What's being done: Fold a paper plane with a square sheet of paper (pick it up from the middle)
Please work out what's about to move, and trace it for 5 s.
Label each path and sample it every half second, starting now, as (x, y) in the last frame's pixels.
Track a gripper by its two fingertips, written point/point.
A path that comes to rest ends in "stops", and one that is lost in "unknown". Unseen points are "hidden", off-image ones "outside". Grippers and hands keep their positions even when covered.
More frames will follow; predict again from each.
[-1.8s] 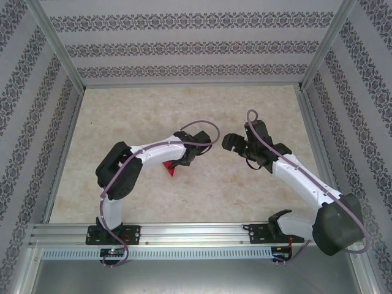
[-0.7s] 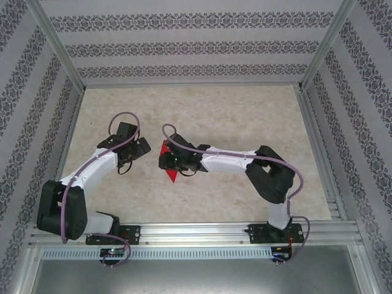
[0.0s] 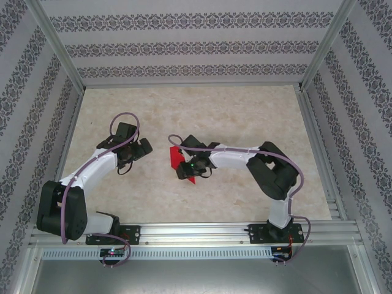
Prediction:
red folded paper: (183, 162) (192, 162) (192, 162) (192, 161) (192, 161) (192, 161) (192, 161) (193, 160) (195, 159) stops
robot's left gripper: (128, 160)/(146, 149) (135, 159)/(152, 148) (144, 158)/(161, 147) (162, 162)/(178, 154) (175, 168)/(186, 162) (178, 167)/(188, 161) (181, 167)/(190, 162) (186, 164)/(191, 161) (190, 163)/(190, 163) (191, 159)/(191, 159) (191, 159)/(191, 159)
robot's right gripper: (180, 176)/(187, 175) (188, 165)/(197, 165) (189, 163)/(197, 165) (191, 161)/(197, 165) (193, 160)/(198, 164) (194, 161)/(198, 164) (195, 161)/(198, 164) (196, 161)/(199, 164) (199, 156)/(208, 159) (201, 167)/(212, 161) (195, 175)/(204, 165)

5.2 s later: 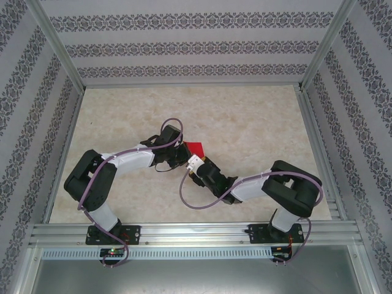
red folded paper: (195, 156) (191, 159) (187, 162) (185, 164) (183, 162) (182, 160) (182, 160) (183, 160) (184, 159) (184, 159) (187, 160)
robot's left gripper: (191, 159)/(191, 159) (184, 159)/(188, 156) (158, 150)/(172, 139) (159, 164)/(170, 157) (165, 165)/(173, 160) (167, 166)/(175, 160) (172, 164)/(176, 161) (178, 162)/(180, 160) (181, 160)/(182, 159) stops
robot's right gripper: (193, 170)/(201, 161) (194, 164)/(196, 162) (190, 166)/(190, 166) (185, 171)/(185, 171) (184, 172)/(185, 171) (182, 168)/(183, 168) (185, 166)/(186, 166) (186, 166)/(186, 166) (185, 166)/(186, 166) (184, 166)/(186, 167) (187, 169)/(191, 170)

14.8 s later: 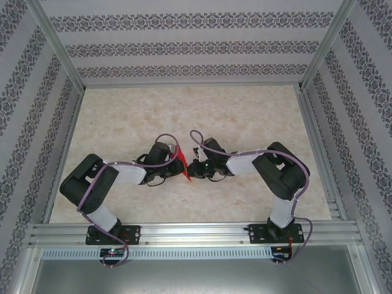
robot's left gripper: (183, 169)/(184, 168) (182, 168)/(183, 168) (182, 168)/(183, 168) (182, 168)/(183, 168) (182, 168)/(183, 168) (182, 168)/(183, 168) (182, 168)/(183, 168) (182, 168)/(183, 168) (182, 165)/(184, 164) (177, 157)/(179, 157) (174, 159)/(175, 158)

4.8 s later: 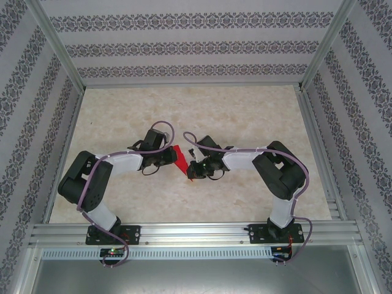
robot's left gripper: (174, 158)/(176, 157) (174, 159)/(175, 159) (173, 160)/(175, 159) (173, 160)/(175, 159) (174, 160)/(175, 159) (175, 159)/(176, 158) (175, 159)/(176, 159) (166, 154)/(167, 154) (166, 152)/(167, 151) (185, 169)/(185, 169) (184, 169)/(184, 169)
robot's right gripper: (188, 178)/(188, 178) (188, 178)/(188, 178) (188, 178)/(188, 178) (180, 167)/(181, 167) (182, 171)/(183, 171) (188, 178)/(188, 178) stops

